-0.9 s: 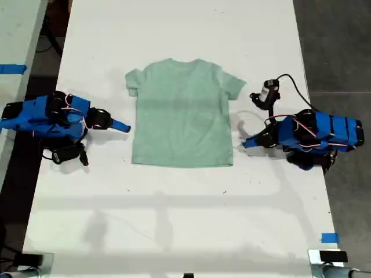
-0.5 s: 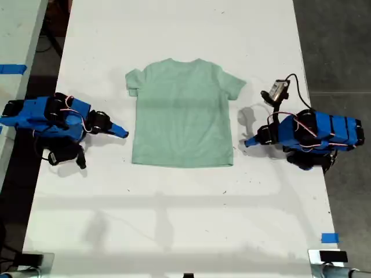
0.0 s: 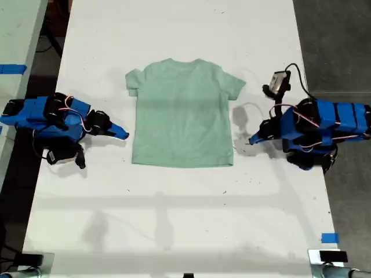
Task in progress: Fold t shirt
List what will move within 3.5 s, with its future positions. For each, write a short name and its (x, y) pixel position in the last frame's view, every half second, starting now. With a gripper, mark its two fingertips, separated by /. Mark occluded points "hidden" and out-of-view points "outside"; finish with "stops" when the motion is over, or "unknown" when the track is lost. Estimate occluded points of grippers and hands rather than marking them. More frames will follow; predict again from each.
right gripper: (249, 141)/(251, 144) (216, 78)/(241, 81) (226, 81)/(241, 82) (236, 83)/(242, 83) (218, 75)/(220, 74) (193, 87)/(196, 87) (205, 92)/(214, 93) (226, 94)/(243, 96)

